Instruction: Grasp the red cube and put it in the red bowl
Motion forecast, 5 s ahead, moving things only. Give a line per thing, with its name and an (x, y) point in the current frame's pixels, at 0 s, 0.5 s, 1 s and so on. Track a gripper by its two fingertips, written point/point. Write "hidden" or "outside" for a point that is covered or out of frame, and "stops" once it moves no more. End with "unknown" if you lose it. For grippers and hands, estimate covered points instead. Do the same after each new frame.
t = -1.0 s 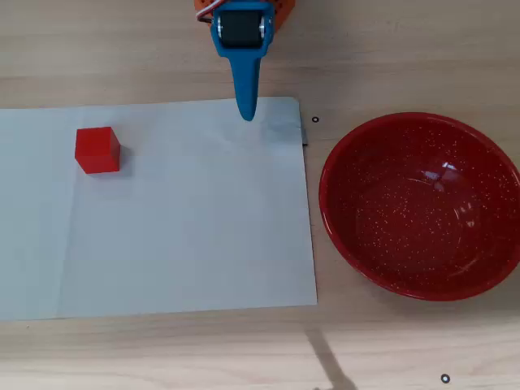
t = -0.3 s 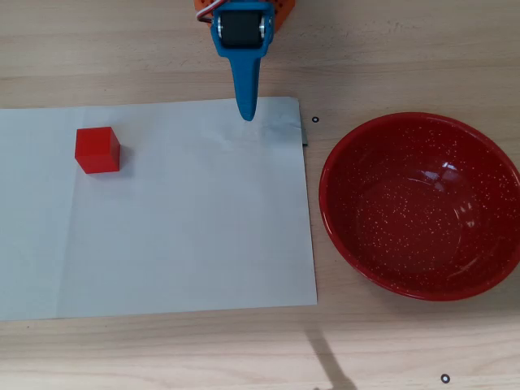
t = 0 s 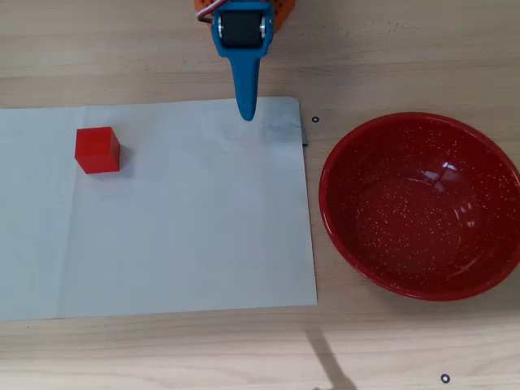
red cube: (97, 150) (97, 150) (97, 150) (97, 150) (97, 150) (97, 150) (97, 150) (97, 150) (97, 150) (97, 150) (99, 138)
blue robot gripper: (248, 119)/(248, 114) (244, 101)/(244, 96) (216, 57)/(217, 51) (150, 38)/(154, 31) (108, 67)/(115, 47) (71, 131)/(84, 80) (74, 162)/(89, 97) (78, 191)/(94, 112) (87, 205)/(102, 122) (104, 204)/(112, 132) (106, 163)/(107, 124)

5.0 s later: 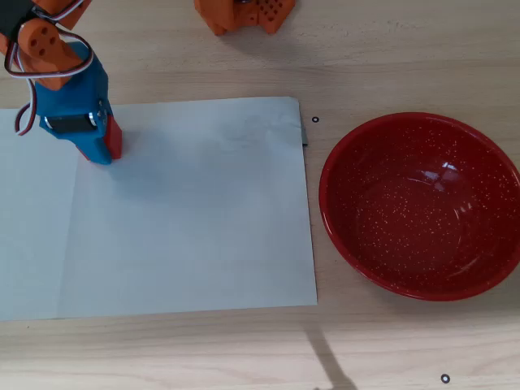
red cube: (99, 138) (76, 100) (158, 104) (340, 74) (422, 110) (424, 179) (434, 228) stops
blue robot gripper: (106, 163)/(107, 124) (84, 131)/(87, 86) (171, 137)/(166, 91) (359, 106)/(334, 58) (444, 138)/(411, 94) (435, 155)/(403, 119) (386, 132)/(364, 106) (295, 101)/(286, 86) (224, 82)/(225, 76) (229, 113)/(230, 106) (233, 124)/(234, 117)

